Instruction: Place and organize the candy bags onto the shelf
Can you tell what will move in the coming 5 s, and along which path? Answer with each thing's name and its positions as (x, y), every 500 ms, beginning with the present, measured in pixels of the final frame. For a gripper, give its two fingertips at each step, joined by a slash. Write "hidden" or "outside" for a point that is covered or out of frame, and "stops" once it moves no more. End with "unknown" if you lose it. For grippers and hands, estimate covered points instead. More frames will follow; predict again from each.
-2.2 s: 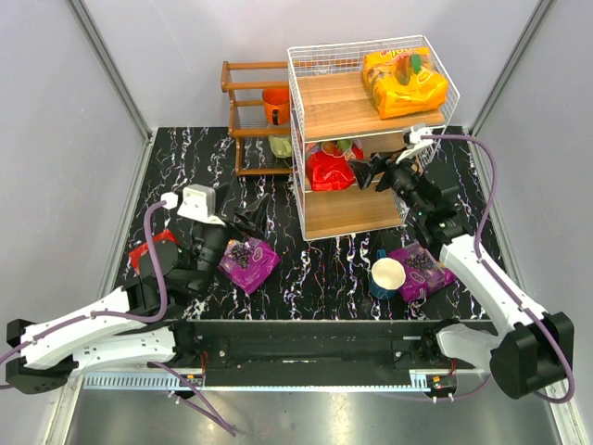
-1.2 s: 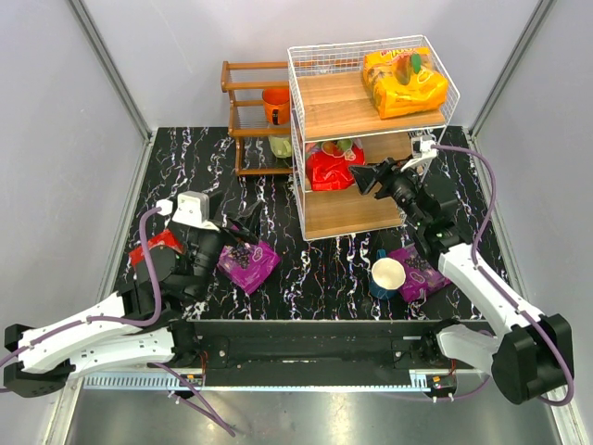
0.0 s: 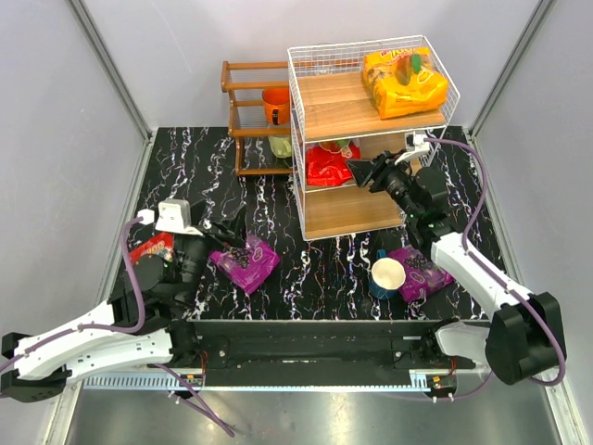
red candy bag: (164, 267) (164, 267) (164, 267) (164, 267) (164, 267) (162, 266) (173, 254) (221, 240) (275, 259) (319, 292) (318, 291)
left gripper: (206, 199)/(246, 205) (208, 224)/(237, 248) (212, 224)/(219, 242) (213, 215)/(218, 233) (210, 218)/(214, 238) (201, 224)/(202, 247) (196, 228)/(197, 247) (230, 234)/(232, 243) (283, 256)/(286, 265) (326, 280)/(328, 292) (291, 269)/(298, 293)
right gripper: (347, 160)/(359, 184) (367, 179)/(382, 209) (368, 202)/(385, 231) (369, 209)/(387, 237) (368, 211)/(387, 240) (368, 213)/(387, 242) (368, 215)/(387, 244) (368, 217)/(388, 246) (371, 220)/(389, 249) (383, 230)/(395, 256) (389, 225)/(380, 254)

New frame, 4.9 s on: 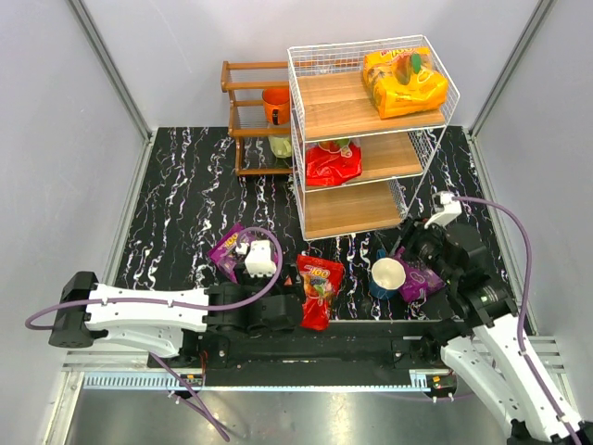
red candy bag: (318, 291) (316, 291) (313, 289) (313, 289) (312, 288) (312, 292) (315, 291) (332, 259) (380, 227) (392, 218) (395, 207)
left gripper: (291, 269)/(298, 293) (286, 274)/(297, 297) (277, 284)/(293, 306) (290, 289)/(299, 314) (289, 297)/(298, 321) (285, 309)/(293, 319) (288, 305)/(299, 309) (316, 283)/(320, 285) (357, 248)/(362, 251) (365, 236)/(368, 239) (373, 225)/(377, 228)
right gripper: (405, 222)/(394, 252) (347, 256)/(342, 279) (330, 301)/(324, 321) (334, 305)/(326, 326) (330, 307)/(318, 329) (332, 314)/(325, 325) (335, 306)/(331, 314) (351, 274)/(356, 279) (397, 242)/(400, 247) (401, 234)/(405, 240) (408, 219)/(411, 226)

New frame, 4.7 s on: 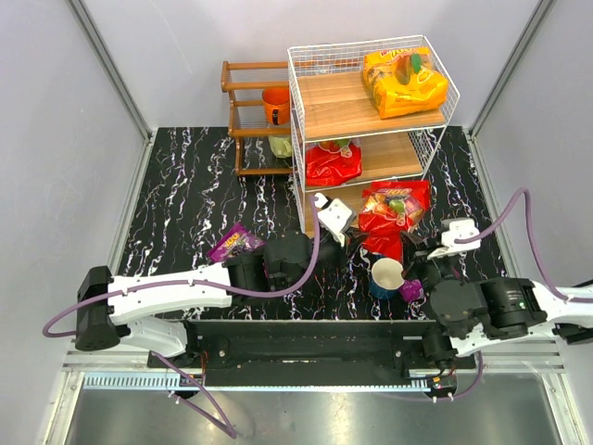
red candy bag: (393, 217) (397, 201) (401, 184) (401, 171) (392, 163) (389, 153) (389, 149) stops
left gripper: (365, 234)/(368, 237) (378, 219)/(382, 223) (392, 205)/(395, 209) (387, 187)/(391, 190) (377, 170)/(381, 174) (376, 160)/(380, 164) (364, 168)/(373, 174) (341, 189)/(357, 198) (317, 210)/(342, 222) (264, 235)/(281, 259) (244, 251)/(263, 269)
right gripper: (401, 232)/(405, 238) (412, 211)/(414, 220) (424, 190)/(423, 201) (420, 183)/(417, 192) (410, 167)/(408, 178) (410, 152)/(408, 166) (413, 154)/(411, 173) (415, 169)/(415, 192) (418, 184)/(419, 211) (342, 226)/(347, 254) (290, 238)/(292, 266)

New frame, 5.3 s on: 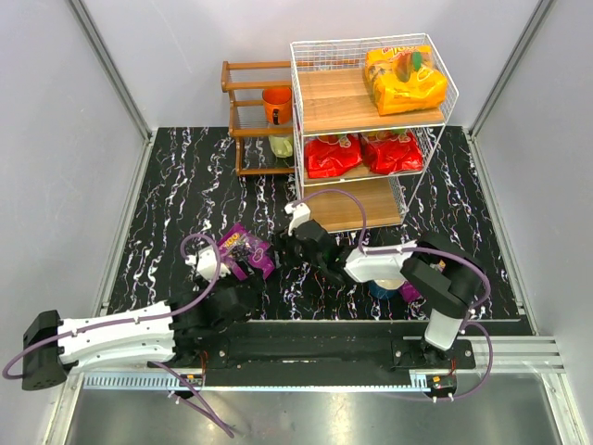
purple candy bag: (245, 258) (246, 258) (253, 261) (257, 262) (265, 265) (298, 268) (323, 257) (334, 236) (337, 221) (338, 213) (332, 206)
left gripper: (238, 261)/(258, 277) (239, 265)/(255, 279) (241, 267)/(258, 278) (245, 270)/(264, 279) (252, 280)/(261, 286) (280, 282)/(292, 290) (302, 270)/(312, 277) (315, 247)/(320, 253) (320, 233)/(324, 239) (319, 229)/(323, 236) (308, 234)/(318, 263)
right gripper: (276, 235)/(278, 263) (271, 242)/(275, 263) (280, 251)/(288, 269) (282, 254)/(292, 272) (292, 256)/(301, 274) (324, 261)/(333, 280) (345, 256)/(350, 275) (354, 239)/(356, 256) (357, 223)/(359, 240) (357, 214)/(358, 230) (353, 209)/(353, 227)

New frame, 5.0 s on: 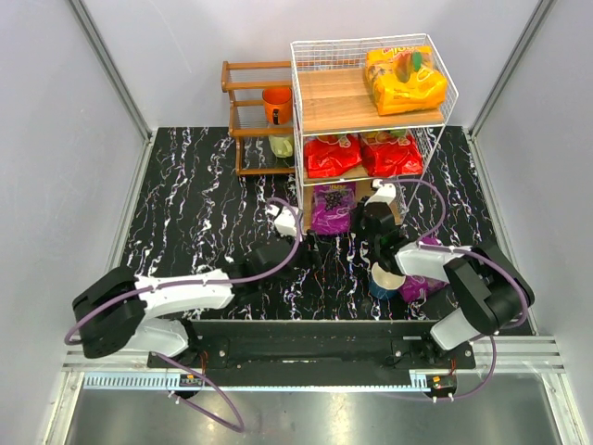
purple candy bag: (423, 270) (423, 270) (423, 270) (423, 270) (423, 270) (423, 270) (423, 270) (423, 271) (423, 273) (414, 272) (387, 266)
blue mug with cream interior: (386, 277) (386, 277) (386, 277) (386, 277) (386, 277) (386, 277) (384, 277) (382, 277) (382, 277) (374, 276) (348, 278)
left gripper: (310, 234)/(320, 262) (283, 242)/(297, 267) (280, 246)/(292, 273) (281, 250)/(294, 275) (286, 256)/(297, 283) (296, 256)/(303, 283) (295, 257)/(303, 285) (293, 259)/(304, 285) (292, 258)/(307, 278) (289, 258)/(302, 281) (286, 259)/(297, 287)
right gripper: (354, 210)/(354, 227) (346, 204)/(346, 223) (344, 200)/(341, 219) (361, 204)/(355, 227) (380, 216)/(384, 240) (406, 244)/(409, 265) (415, 259)/(416, 278) (418, 265)/(418, 285) (415, 263)/(416, 282) (408, 259)/(408, 279) (384, 257)/(381, 277)

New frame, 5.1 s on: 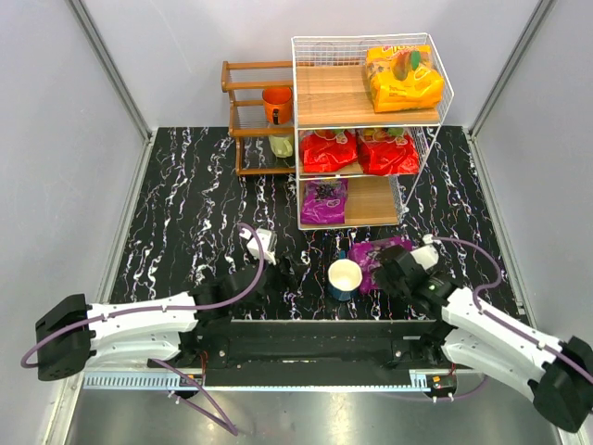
purple candy bag: (383, 265) (357, 263) (346, 271) (361, 278) (363, 270) (360, 260) (360, 256) (361, 255) (361, 256) (363, 256) (368, 254)
blue mug with cream interior: (344, 278) (324, 285) (314, 294) stops
left gripper: (286, 259)/(297, 287) (279, 252)/(288, 280) (278, 249)/(287, 276) (288, 235)/(292, 263) (312, 227)/(320, 248) (322, 233)/(324, 260) (329, 236)/(339, 259) (332, 238)/(340, 260) (334, 242)/(341, 260) (337, 243)/(343, 259) (344, 239)/(349, 257)
right gripper: (380, 257)/(376, 277) (359, 259)/(354, 277) (354, 269)/(348, 285) (374, 275)/(369, 293) (377, 264)/(372, 282) (375, 253)/(369, 271) (373, 251)/(368, 269) (375, 250)/(368, 269) (381, 246)/(370, 271) (390, 251)/(374, 275) (388, 262)/(375, 281)

